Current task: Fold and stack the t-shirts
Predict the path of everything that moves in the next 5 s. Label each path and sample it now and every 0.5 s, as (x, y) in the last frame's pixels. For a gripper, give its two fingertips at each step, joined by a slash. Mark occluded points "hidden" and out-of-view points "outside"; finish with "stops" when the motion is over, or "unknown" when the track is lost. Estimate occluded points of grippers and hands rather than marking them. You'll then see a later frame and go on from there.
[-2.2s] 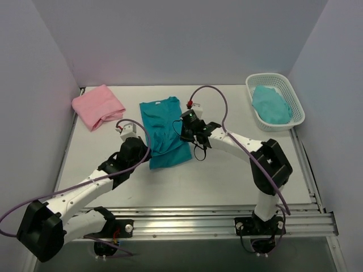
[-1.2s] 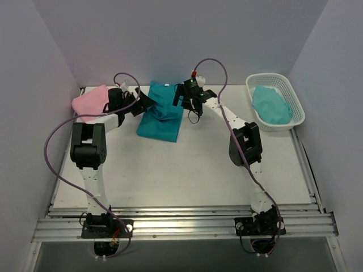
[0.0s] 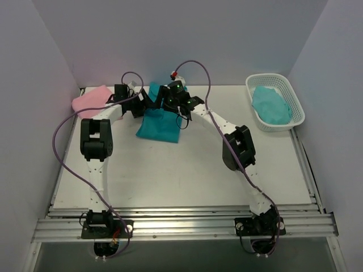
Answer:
dark teal t-shirt: (162, 113) (161, 112) (161, 111) (163, 109) (166, 109) (167, 109) stops
robot's left gripper: (147, 113)/(157, 107) (145, 112)/(155, 106) (139, 113)/(150, 107) (120, 93)/(132, 86) (110, 87)/(124, 81) (115, 104)/(130, 98) (134, 127)/(147, 122) (139, 137)/(150, 128) (140, 131)/(150, 121) (146, 128)/(149, 124) (148, 124)/(148, 124)
robot's right gripper: (154, 105)/(165, 107) (151, 112)/(152, 113) (154, 115)/(155, 115) (157, 113)/(158, 113) (155, 92)/(168, 96) (172, 71)/(179, 74) (163, 124)/(179, 126) (178, 123)/(194, 127) (173, 128)/(188, 132) (177, 131)/(179, 132) (180, 132)/(181, 132)

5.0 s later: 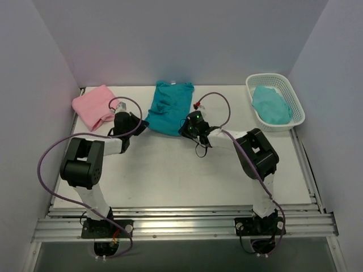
dark teal t-shirt: (170, 109) (161, 121) (160, 144) (161, 160) (158, 154) (154, 143) (150, 138) (150, 138) (150, 138) (150, 137) (151, 129)
robot's left gripper: (147, 122)/(147, 122) (143, 115)/(143, 115) (143, 144)/(143, 144) (139, 173)/(139, 173) (142, 161)/(142, 161) (124, 128)/(134, 117) (113, 109)/(125, 97) (151, 152)/(163, 144) (166, 145)/(175, 134) (158, 158)/(164, 143) (152, 155)/(154, 139)
robot's right gripper: (180, 131)/(181, 131) (182, 118)/(183, 119) (185, 143)/(186, 143) (185, 169)/(186, 170) (179, 147)/(180, 147) (160, 103)/(175, 108) (170, 105)/(187, 109) (189, 128)/(208, 132) (204, 125)/(223, 129) (204, 129)/(224, 132) (204, 130)/(223, 133)

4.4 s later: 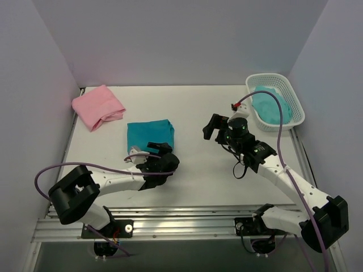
dark teal t-shirt: (150, 138) (151, 130) (152, 122) (152, 113) (145, 106) (124, 106) (117, 99) (109, 99) (106, 98) (102, 96) (94, 107)
pink folded t-shirt: (98, 107) (98, 107) (98, 107) (98, 107) (97, 107) (95, 106) (92, 105) (89, 104) (90, 105) (93, 107) (93, 107)
robot's left gripper: (159, 158)/(165, 143) (151, 157)/(153, 141) (159, 140)/(159, 140) (154, 118)/(154, 118) (136, 107)/(136, 107) (113, 111)/(113, 111) (111, 101)/(111, 101) (96, 102)/(96, 102) (100, 99)/(100, 99) (91, 94)/(91, 94) (84, 125)/(94, 114)
robot's right gripper: (204, 129)/(224, 132) (204, 130)/(223, 133) (205, 129)/(225, 132) (203, 130)/(223, 134) (206, 129)/(225, 132) (209, 135)/(228, 138) (207, 140)/(225, 142) (204, 142)/(222, 143) (203, 144)/(221, 145) (203, 144)/(221, 145) (198, 147)/(216, 148)

